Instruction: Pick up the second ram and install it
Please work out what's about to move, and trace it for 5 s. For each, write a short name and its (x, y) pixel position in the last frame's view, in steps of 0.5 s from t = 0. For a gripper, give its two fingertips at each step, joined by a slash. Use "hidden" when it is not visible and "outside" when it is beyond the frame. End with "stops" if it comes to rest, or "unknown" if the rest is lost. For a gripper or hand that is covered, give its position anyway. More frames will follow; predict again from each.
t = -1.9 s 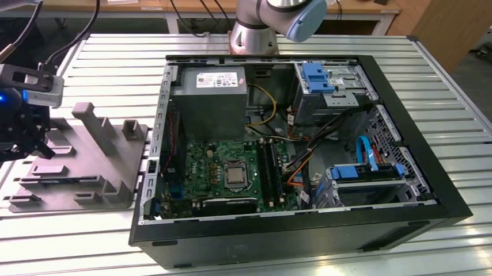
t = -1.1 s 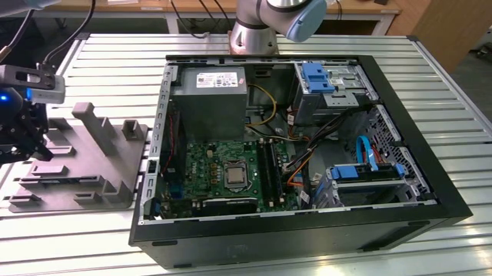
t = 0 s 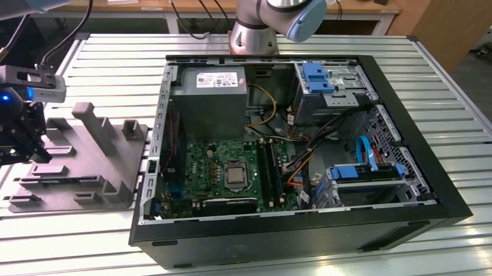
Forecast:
gripper: (51, 167)/(51, 167) (51, 170)/(51, 170) (53, 173)/(53, 173) (54, 176)/(54, 176) (55, 178)/(55, 178) (56, 179)/(56, 179) (57, 180)/(57, 181) (58, 182)/(58, 182) (58, 182)/(58, 182) (58, 181)/(58, 183) (60, 178)/(56, 187)

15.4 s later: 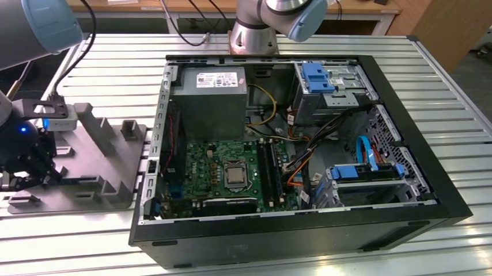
RAM stick: (59, 182) (59, 182) (58, 182) (58, 181) (58, 181) (58, 180) (58, 180) (57, 179) (53, 176) (49, 172) (43, 166)
gripper: (62, 186)/(62, 187) (62, 186)/(62, 187) (61, 185)/(61, 186) (61, 185)/(61, 186) (60, 184)/(60, 185) (60, 184)/(60, 185) (60, 184)/(60, 185) (60, 184)/(59, 184) (56, 180)/(55, 181) (51, 176)/(50, 177) (44, 171)/(43, 172)

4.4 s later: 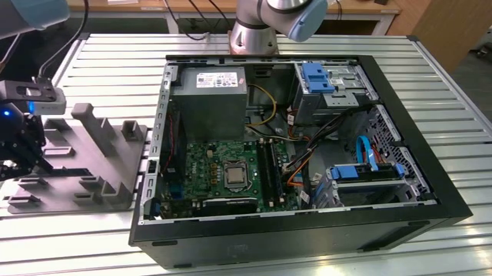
RAM stick: (50, 173) (44, 167) (38, 161) (30, 153) (22, 145) (14, 136) (7, 128) (2, 118) (1, 108) (0, 103) (0, 102)
gripper: (52, 177)/(51, 178) (45, 172)/(45, 173) (37, 165)/(37, 166) (29, 158)/(28, 159) (19, 151)/(18, 152) (9, 143)/(8, 144) outside outside outside outside outside

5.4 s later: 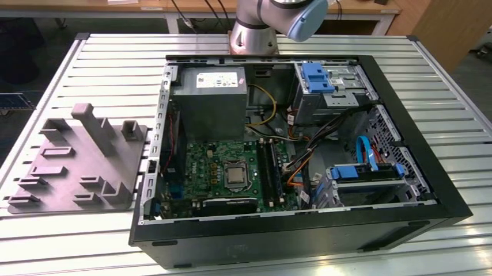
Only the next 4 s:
RAM stick: (0, 102) (0, 101) (1, 101) (3, 101) (5, 101) (12, 101) (19, 101) (26, 101) (33, 101)
gripper: outside outside outside outside outside (5, 109)/(4, 110) (13, 108)/(12, 109) (21, 108)/(20, 109) (29, 108)/(28, 109)

